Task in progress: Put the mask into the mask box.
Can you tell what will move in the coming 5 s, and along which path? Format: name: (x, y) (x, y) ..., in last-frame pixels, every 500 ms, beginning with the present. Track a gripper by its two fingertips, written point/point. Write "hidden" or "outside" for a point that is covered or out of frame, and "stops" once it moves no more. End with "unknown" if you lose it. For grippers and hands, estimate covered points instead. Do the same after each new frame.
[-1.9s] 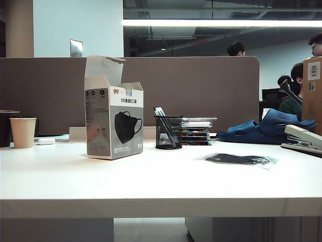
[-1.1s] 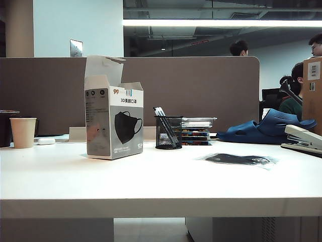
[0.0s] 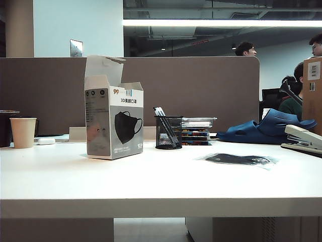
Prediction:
black mask in clear wrapper: (237, 159) (237, 159) (237, 159) (237, 159) (236, 158) (234, 156) (223, 145) (203, 106) (188, 77) (167, 47) (154, 41)
robot's left gripper: outside outside outside outside outside outside outside outside outside (61, 28)/(77, 27) (80, 57)/(94, 60)
robot's right gripper: outside outside (267, 75)/(302, 89) (235, 135)/(262, 139) (229, 162)/(255, 162) (241, 165)/(243, 165) (229, 152)/(231, 152) (211, 104)/(212, 105) (197, 84)/(198, 85) (175, 50)/(176, 51) (164, 48)/(165, 49)

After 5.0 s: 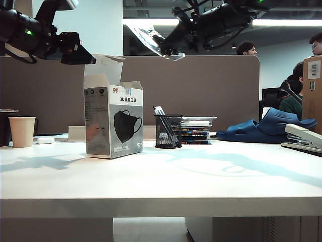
black mask in clear wrapper: (153, 41) (135, 36) (125, 42) (122, 40) (120, 46) (113, 54) (111, 58) hidden hidden hidden hidden
grey and white mask box: (114, 115) (114, 115) (111, 114) (114, 113) (116, 108) (114, 107) (109, 108) (104, 108) (102, 110) (109, 115) (111, 113)
robot's left gripper: (79, 57)/(94, 60) (80, 56)/(95, 60) (90, 68)/(92, 68) (97, 65)/(98, 65) (101, 58)/(101, 58) (102, 55)/(103, 55) (97, 58)/(98, 57) (90, 59)/(91, 59) (87, 68)/(88, 67) (81, 86)/(92, 85) (74, 84)/(98, 81)
robot's right gripper: (162, 48)/(163, 49) (145, 43)/(146, 44) (136, 47)/(137, 47) (132, 47)/(134, 47) (132, 48)/(133, 48) (114, 62)/(116, 63) (109, 71)/(119, 76) (119, 59)/(125, 62) (142, 39)/(143, 40) (150, 16)/(151, 17) (154, 9)/(154, 9)

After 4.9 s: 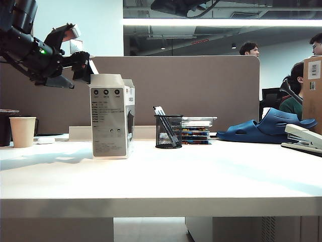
grey and white mask box: (112, 114) (110, 109) (107, 105) (79, 122) (60, 135) stops
robot's left gripper: (74, 86)/(98, 84) (75, 70)/(99, 66) (76, 69)/(99, 66) (76, 54)/(100, 51) (76, 55)/(99, 52) outside outside outside outside stops
robot's right gripper: (153, 10)/(154, 10) (154, 10)/(154, 10) (153, 16)/(154, 16) (140, 25)/(140, 25) (139, 29)/(139, 30) outside/(168, 0) outside outside outside outside outside

